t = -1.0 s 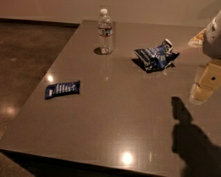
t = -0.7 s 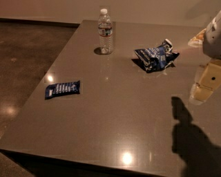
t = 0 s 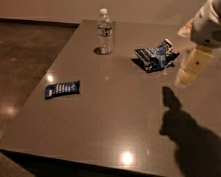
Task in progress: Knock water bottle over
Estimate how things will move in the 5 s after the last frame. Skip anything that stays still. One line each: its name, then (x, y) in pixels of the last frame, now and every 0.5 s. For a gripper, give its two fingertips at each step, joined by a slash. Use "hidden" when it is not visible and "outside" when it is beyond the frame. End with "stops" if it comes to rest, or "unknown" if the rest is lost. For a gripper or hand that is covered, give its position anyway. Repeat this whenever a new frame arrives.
clear plastic water bottle: (106, 33) (106, 33) (106, 33) (106, 33) (106, 33) (106, 33) (106, 33) (106, 33) (107, 32) (106, 29) (105, 28)
robot gripper: (180, 85)/(179, 33) (156, 68)/(163, 24) (136, 53)/(150, 18) (117, 45)/(133, 16) (103, 41)/(121, 14) (92, 36)/(112, 13) (88, 34)/(109, 14) (89, 31)/(109, 16) (97, 29)/(109, 21) (96, 25)/(108, 17) (94, 26)/(105, 17)

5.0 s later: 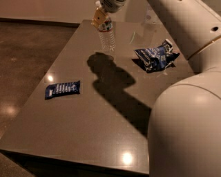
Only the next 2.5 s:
clear plastic water bottle: (105, 28) (108, 34) (111, 40) (114, 46) (116, 49) (118, 53)
robot gripper: (94, 26)/(105, 17) (95, 33)/(104, 23) (99, 42)/(104, 30) (102, 48)/(106, 37) (105, 53)/(107, 42) (107, 57)/(109, 46)

